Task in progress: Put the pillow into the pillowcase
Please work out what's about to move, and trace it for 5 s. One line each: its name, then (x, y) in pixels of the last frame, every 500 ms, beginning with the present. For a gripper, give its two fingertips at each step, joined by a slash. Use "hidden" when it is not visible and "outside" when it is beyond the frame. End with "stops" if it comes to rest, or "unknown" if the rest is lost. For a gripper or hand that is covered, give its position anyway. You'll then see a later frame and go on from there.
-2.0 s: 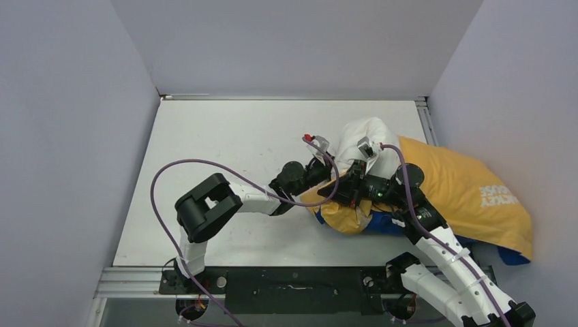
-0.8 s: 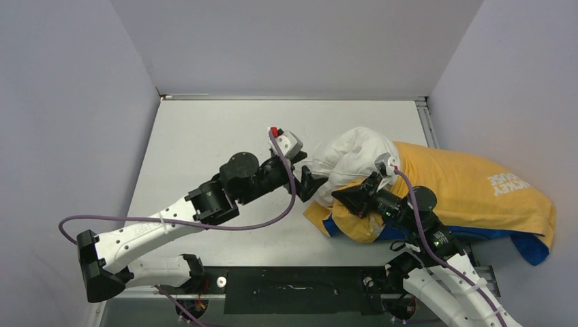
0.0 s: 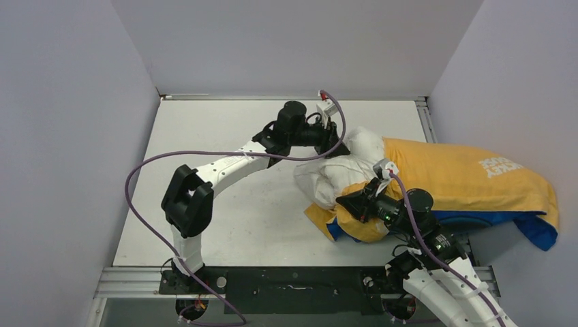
white pillow: (417, 179) (404, 168) (324, 145) (296, 137) (295, 138) (299, 140) (304, 147) (304, 149) (301, 149) (300, 149) (307, 152)
yellow pillowcase: (443, 190) (430, 177) (343, 137) (304, 119) (305, 119) (307, 131) (313, 136) (314, 141) stops
robot's left gripper: (347, 149)/(349, 151) (313, 149)/(315, 150) (284, 157)/(286, 158) (294, 177)/(311, 190) (302, 193)/(312, 198) (316, 165)/(319, 167) (340, 180)/(342, 182) (323, 183)/(331, 195) (290, 188)/(305, 212) (307, 160)/(321, 172) (334, 175)/(339, 179)
robot's right gripper: (337, 197)/(338, 196) (325, 183)/(326, 182) (281, 178)/(282, 177) (307, 186)/(309, 185) (309, 191)/(310, 190) (310, 196)/(311, 194) (313, 194)/(314, 193) (314, 200)/(315, 198) (313, 188)/(314, 187) (315, 186)/(316, 184) (324, 187)/(325, 186)

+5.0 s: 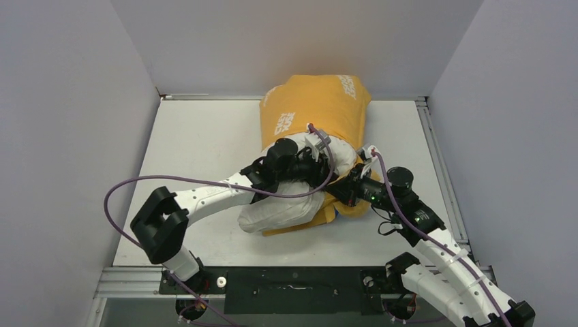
white pillow: (307, 152) (314, 154) (312, 153) (311, 149) (317, 144) (356, 149) (414, 178) (414, 180) (408, 179) stops
yellow pillowcase: (315, 141) (322, 143) (322, 145) (319, 141) (320, 140) (363, 152) (427, 186) stops
robot's left gripper: (335, 175)/(339, 179) (347, 189)/(348, 191) (305, 193)/(318, 210) (238, 208)/(264, 217) (302, 191)/(304, 192) (327, 148)/(329, 148) (343, 156)/(347, 158) (306, 165)/(325, 175) (293, 177)/(312, 183) (310, 198)/(319, 194) (334, 182)/(341, 180)
robot's right gripper: (324, 187)/(326, 186) (330, 192)/(331, 191) (328, 190)/(329, 189) (330, 184)/(331, 183) (327, 185)/(328, 183) (322, 187)/(323, 186) (325, 199)/(326, 196) (331, 199)/(332, 198) (327, 196)/(328, 195) (328, 198)/(329, 197) (325, 194)/(326, 192)

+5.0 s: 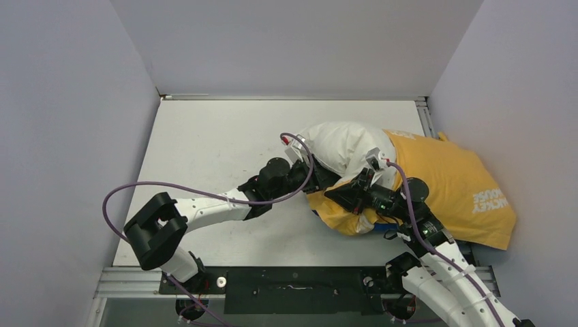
white pillow: (406, 179) (399, 180) (397, 181) (397, 181) (396, 181) (381, 181) (366, 181) (357, 180) (356, 182) (363, 186) (372, 190)
yellow pillowcase: (426, 191) (424, 191) (423, 191) (425, 191) (424, 192) (406, 194) (388, 196) (378, 192) (378, 191) (382, 194) (386, 195)
robot's left gripper: (334, 181)/(342, 179) (303, 186)/(321, 183) (298, 192)/(306, 183) (326, 200)/(330, 190) (331, 194)/(332, 193) (290, 182)/(292, 181) (286, 186)/(288, 186) (285, 189)/(287, 189) (274, 195)/(276, 195) (247, 178)/(249, 178) (249, 173)/(250, 173)
robot's right gripper: (324, 193)/(325, 191) (322, 192)/(323, 190) (321, 193)/(322, 192) (321, 195)/(321, 193) (323, 203)/(329, 194) (338, 204)/(354, 185) (319, 168)/(337, 148) (279, 165)/(297, 144) (300, 172)/(303, 170) (311, 175)/(314, 173) (319, 178)/(323, 176)

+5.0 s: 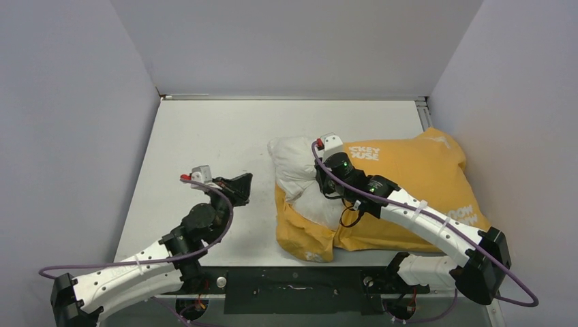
white pillow: (372, 190) (377, 190) (388, 191) (390, 192) (367, 178) (330, 172) (327, 173) (331, 167) (331, 156) (331, 146) (332, 144)
yellow pillowcase: (387, 195) (392, 196) (404, 198) (407, 200) (383, 187) (347, 178) (346, 178) (351, 171) (351, 158) (352, 146) (352, 144)
robot's left gripper: (250, 174)/(251, 174) (260, 184)/(281, 180) (297, 161)/(298, 160) (281, 152)/(282, 152) (246, 149)/(252, 150) (227, 166)/(249, 164) (245, 170)/(263, 168) (280, 185)/(300, 188) (250, 206)/(272, 204) (252, 211)/(267, 206) (266, 189)/(269, 188)
robot's right gripper: (319, 178)/(323, 176) (315, 182)/(327, 176) (328, 183)/(357, 176) (346, 185)/(374, 189) (321, 160)/(325, 159) (260, 199)/(273, 183) (319, 194)/(345, 190) (348, 149)/(371, 152) (326, 168)/(350, 158) (293, 228)/(307, 208) (285, 229)/(303, 209)

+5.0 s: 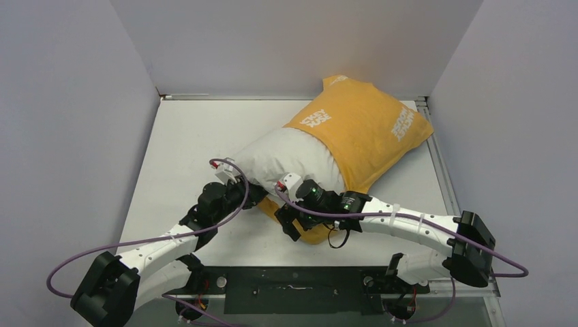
white pillow: (331, 145) (334, 143) (342, 147) (347, 154) (342, 154) (340, 154) (338, 156) stops
yellow pillowcase: (352, 145) (354, 143) (359, 153) (363, 163) (363, 164) (362, 164) (361, 166) (359, 167) stops
robot's left gripper: (266, 189)/(269, 188) (268, 183)/(270, 183) (272, 172)/(274, 171) (264, 178)/(278, 175) (257, 207)/(269, 201) (261, 218)/(270, 210) (283, 214)/(285, 211) (276, 213)/(277, 212) (274, 215)/(275, 214) (262, 207)/(263, 207) (265, 200)/(266, 201)
robot's right gripper: (285, 230)/(303, 209) (289, 226)/(300, 214) (278, 231)/(280, 229) (276, 225)/(277, 224) (274, 225)/(275, 223) (274, 224)/(275, 223) (274, 223)/(275, 222) (269, 208)/(279, 186) (264, 194)/(282, 177) (286, 178)/(296, 173) (284, 182)/(293, 177)

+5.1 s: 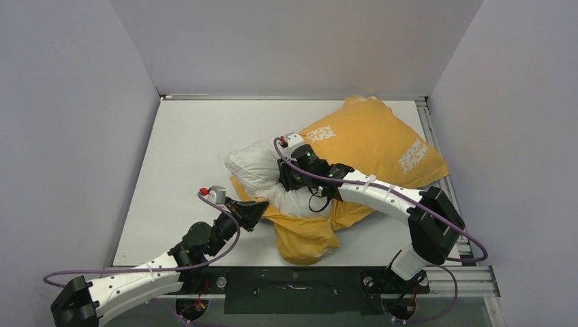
white pillow: (338, 160) (335, 161) (332, 162) (334, 164) (344, 168) (347, 173) (363, 171) (376, 170) (379, 170) stops
yellow pillowcase: (356, 170) (354, 171) (352, 173) (354, 174) (362, 177) (367, 182) (381, 180) (394, 179) (397, 179) stops
robot's left gripper: (267, 199)/(268, 200) (268, 198)/(269, 199) (266, 200)/(267, 200) (261, 200)/(262, 200) (250, 192)/(252, 193) (261, 185)/(262, 186) (246, 218)/(250, 217) (249, 200)/(262, 197) (294, 202)/(303, 199) (311, 224)/(317, 222) (304, 228)/(310, 225)
robot's right gripper: (284, 183)/(291, 179) (276, 176)/(293, 161) (242, 185)/(247, 176) (241, 180)/(243, 177) (277, 166)/(279, 165) (273, 181)/(274, 180) (280, 181)/(282, 180) (296, 187)/(297, 187) (295, 183)/(306, 177) (298, 186)/(319, 175) (311, 222)/(325, 209)

